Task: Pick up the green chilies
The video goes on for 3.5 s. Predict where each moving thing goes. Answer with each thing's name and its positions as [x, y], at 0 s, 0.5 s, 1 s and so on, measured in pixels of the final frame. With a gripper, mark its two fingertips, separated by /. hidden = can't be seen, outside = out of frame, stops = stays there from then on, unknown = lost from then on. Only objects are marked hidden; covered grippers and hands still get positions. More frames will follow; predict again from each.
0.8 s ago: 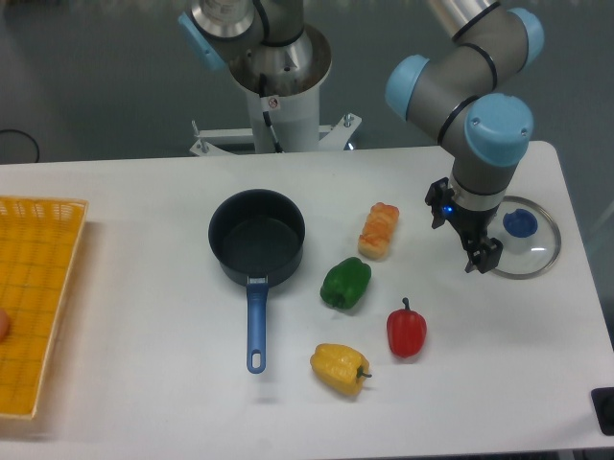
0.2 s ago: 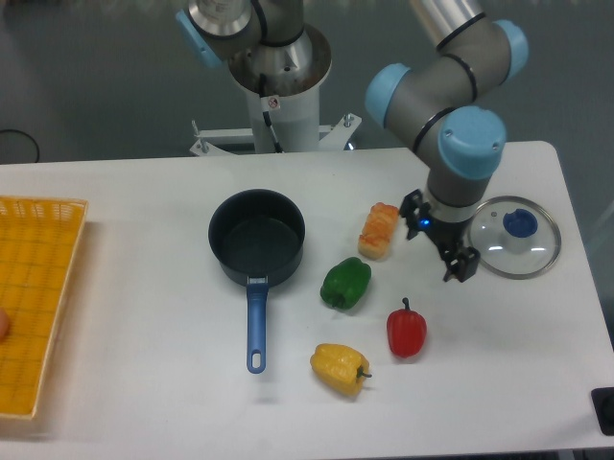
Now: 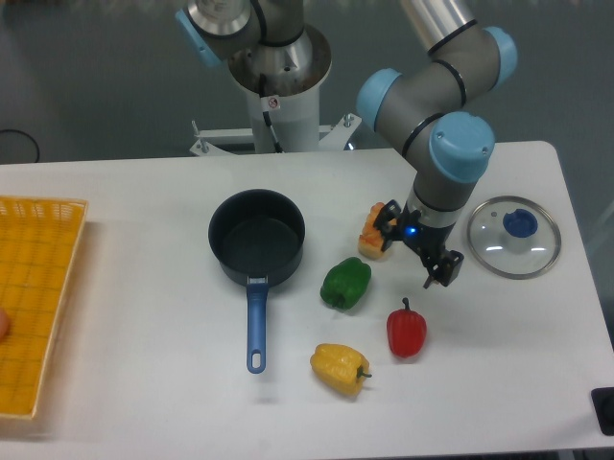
gripper: [426, 284]/[387, 251] [398, 289]/[353, 262] [372, 283]/[330, 258] [366, 286]/[324, 261] [372, 291]/[330, 266] [360, 306]/[321, 281] [353, 305]/[326, 286] [360, 296]/[333, 279]

